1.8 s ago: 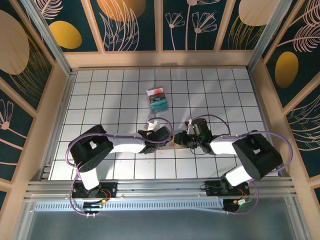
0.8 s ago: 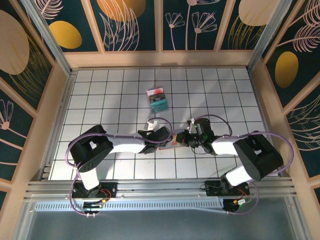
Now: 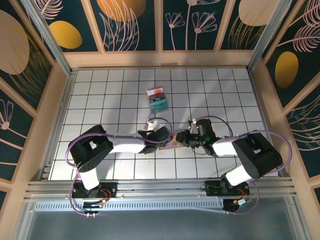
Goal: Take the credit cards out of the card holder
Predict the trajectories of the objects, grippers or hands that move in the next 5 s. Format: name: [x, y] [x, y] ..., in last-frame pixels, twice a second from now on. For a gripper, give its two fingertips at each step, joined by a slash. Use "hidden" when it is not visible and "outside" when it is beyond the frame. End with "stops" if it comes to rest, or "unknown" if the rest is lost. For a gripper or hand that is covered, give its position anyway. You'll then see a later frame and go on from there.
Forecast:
red and white credit card: [173, 139] [173, 139] [174, 139] [174, 139] [174, 139] [176, 138] [176, 138] [177, 137] [178, 137] [180, 133] [183, 126]
robot's right gripper: [174, 136]/[175, 136] [175, 136]/[177, 137] [175, 138]/[177, 138] [174, 137]/[175, 137] [176, 137]/[176, 137] [180, 136]/[180, 136] [181, 136]/[181, 136] [181, 135]/[181, 135] [177, 133]/[178, 134] [178, 133]/[178, 133] [186, 125]/[186, 125]

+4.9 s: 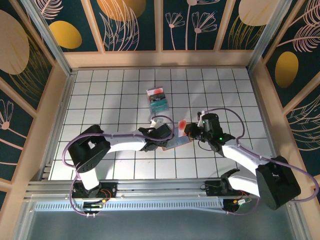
red and white credit card: [182, 128] [183, 118] [183, 108] [183, 104] [183, 104] [182, 103] [174, 92] [164, 88] [158, 90] [156, 91] [155, 91]
robot's left gripper: [147, 131]/[164, 134] [145, 110]/[163, 109] [160, 103]/[173, 104] [174, 102]/[181, 105] [180, 103]/[182, 104] [179, 104]/[180, 104] [172, 92]/[172, 92] [162, 92]/[162, 92] [156, 89]/[157, 90] [154, 87]/[154, 87] [155, 90]/[155, 90]
robot's right gripper: [185, 126]/[185, 126] [188, 115]/[188, 115] [188, 107]/[188, 107] [188, 105]/[188, 105] [188, 105]/[188, 105] [186, 105]/[187, 104] [187, 107]/[194, 107] [191, 108]/[201, 109] [193, 108]/[205, 111] [195, 106]/[207, 110] [196, 105]/[208, 109]

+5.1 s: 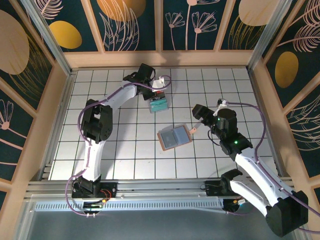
robot's left gripper: [155, 90]/[155, 90] [155, 89]/[155, 89] [153, 82]/[156, 89] [143, 72]/[156, 85] [127, 91]/[145, 93] [123, 108]/[139, 105] [119, 110]/[135, 105] [118, 109]/[134, 105] [118, 108]/[134, 104] [117, 107]/[133, 103] [130, 118]/[147, 116]
robot's right gripper: [196, 105]/[208, 109] [196, 105]/[208, 109] [196, 105]/[208, 109] [196, 109]/[204, 112] [176, 126]/[184, 125] [163, 138]/[172, 134] [163, 141]/[173, 137] [161, 140]/[167, 138] [164, 138]/[172, 136] [171, 132]/[179, 131] [176, 131]/[184, 131]

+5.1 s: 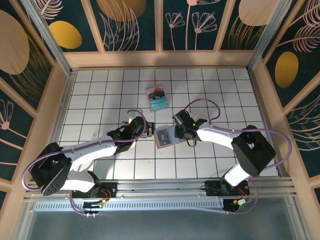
robot's left gripper: [133, 121]/[151, 121] [143, 130]/[160, 133] [141, 132]/[159, 133] [138, 134]/[156, 135] stops
robot's right gripper: [177, 131]/[185, 130] [184, 123]/[192, 124] [181, 116]/[188, 117] [170, 126]/[174, 127] [167, 131]/[170, 131] [166, 134]/[168, 134] stops

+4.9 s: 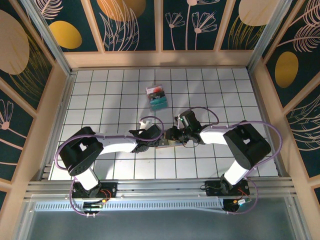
robot's left gripper: [138, 134]/[155, 135] [137, 135]/[155, 136] [138, 136]/[155, 138] [138, 136]/[155, 138] [138, 136]/[155, 138] [139, 134]/[156, 135] [141, 133]/[158, 134] [141, 133]/[158, 134] [141, 133]/[158, 134] [141, 133]/[158, 134] [145, 129]/[162, 130]
robot's right gripper: [164, 135]/[167, 136] [165, 137]/[167, 137] [164, 136]/[167, 137] [166, 137]/[169, 137] [167, 137]/[170, 137] [168, 137]/[171, 137] [167, 137]/[170, 137] [167, 137]/[169, 137] [169, 135]/[170, 135] [173, 135]/[173, 135] [173, 135]/[173, 135]

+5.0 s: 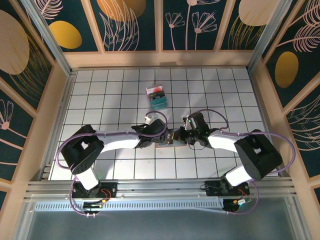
black credit card: [169, 136] [169, 136] [170, 136] [173, 133] [176, 124] [174, 115] [173, 112] [171, 111] [159, 90] [158, 92] [157, 94]
robot's left gripper: [145, 129]/[162, 131] [146, 131]/[163, 133] [146, 131]/[163, 133] [144, 131]/[161, 133] [147, 118]/[164, 117] [162, 109]/[172, 110] [171, 110]/[173, 110] [171, 109]/[171, 109] [159, 87]/[159, 87] [159, 83]/[159, 84] [159, 90]/[159, 90]
robot's right gripper: [173, 135]/[173, 135] [171, 135]/[173, 136] [171, 135]/[171, 135] [177, 132]/[177, 132] [182, 122]/[182, 122] [180, 115]/[180, 115] [179, 113]/[179, 113] [179, 115]/[179, 115] [187, 110]/[195, 111] [196, 107]/[210, 112] [201, 107]/[215, 114]

